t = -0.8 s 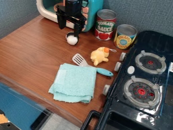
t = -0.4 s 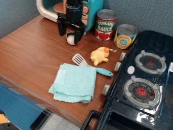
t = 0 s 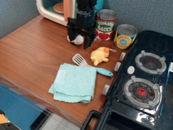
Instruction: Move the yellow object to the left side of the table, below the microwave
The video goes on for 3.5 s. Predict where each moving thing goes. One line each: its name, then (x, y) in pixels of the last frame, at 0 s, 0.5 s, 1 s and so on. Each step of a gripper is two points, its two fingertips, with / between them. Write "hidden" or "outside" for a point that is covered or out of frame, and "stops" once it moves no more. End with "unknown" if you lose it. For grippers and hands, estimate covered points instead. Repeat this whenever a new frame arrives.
yellow plush duck: (100, 56) (100, 56) (99, 55) (94, 52) (74, 43) (46, 36) (38, 33) (30, 29)
black robot gripper: (71, 41)/(86, 49) (85, 47)/(98, 55) (94, 51)/(105, 59) (91, 51)/(100, 58) (72, 42)/(81, 48) (44, 35)/(54, 41) (34, 32)/(46, 37) (25, 29)/(38, 34)

